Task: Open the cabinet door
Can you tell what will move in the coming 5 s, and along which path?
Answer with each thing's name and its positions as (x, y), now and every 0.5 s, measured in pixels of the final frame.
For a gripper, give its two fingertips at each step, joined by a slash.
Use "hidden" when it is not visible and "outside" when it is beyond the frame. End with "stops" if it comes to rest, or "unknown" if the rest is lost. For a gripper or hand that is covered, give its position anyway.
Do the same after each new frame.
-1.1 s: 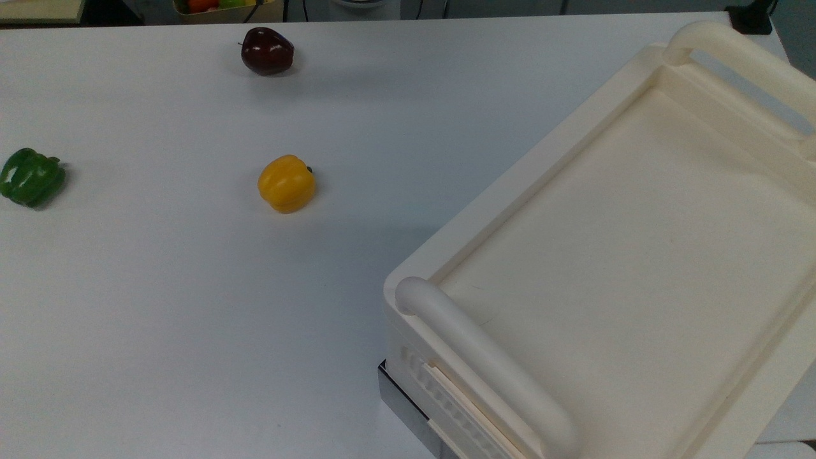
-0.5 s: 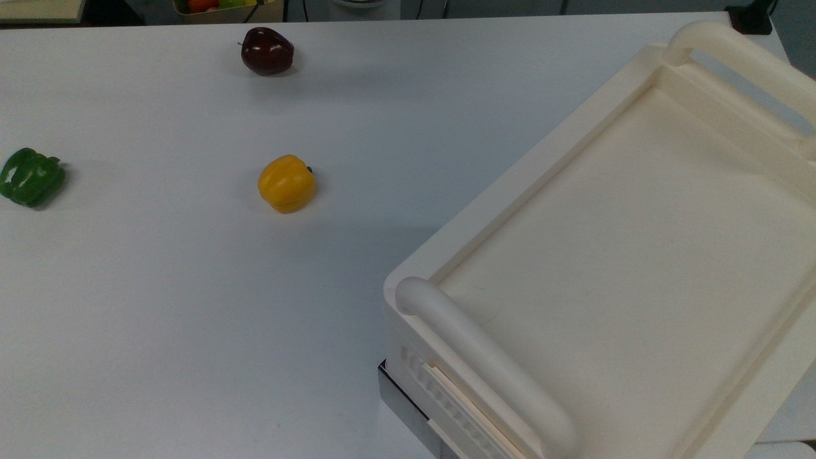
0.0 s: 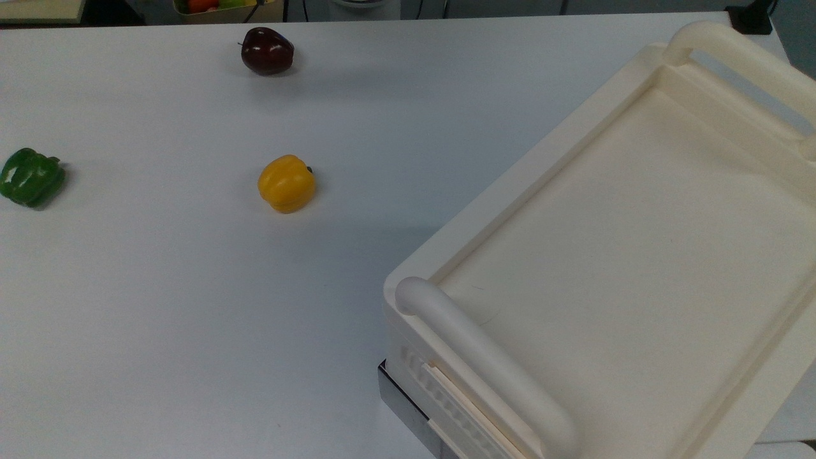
gripper: (210, 24)/(273, 30) (210, 24)/(273, 30) (213, 22)/(276, 28) (220, 19)/(282, 24) (225, 24)/(287, 29) (228, 28)/(287, 32) (260, 39)/(312, 28) (311, 69)/(368, 43) (383, 88)/(445, 54) (447, 80)/(509, 44) (473, 85)/(533, 50)

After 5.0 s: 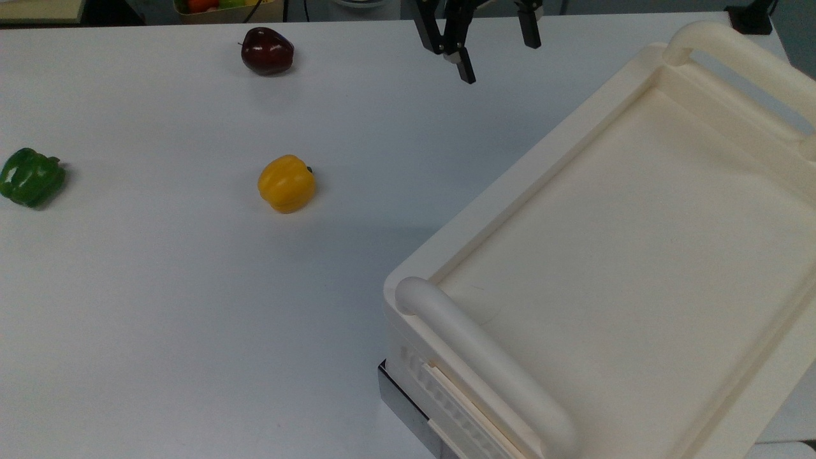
white cabinet door with copper handle: hidden hidden hidden hidden hidden (513, 191) (483, 174) (430, 159) (386, 162) (357, 171) (347, 175)
gripper: (472, 85)/(532, 49) (500, 122)/(559, 90) (530, 158)/(585, 125) (561, 159)/(590, 140) (573, 155)/(585, 147) (573, 154)/(583, 148) (522, 128)/(532, 122) (337, 71)/(385, 53) (263, 54)/(330, 48) (219, 33)/(283, 33) (223, 36)/(288, 35)

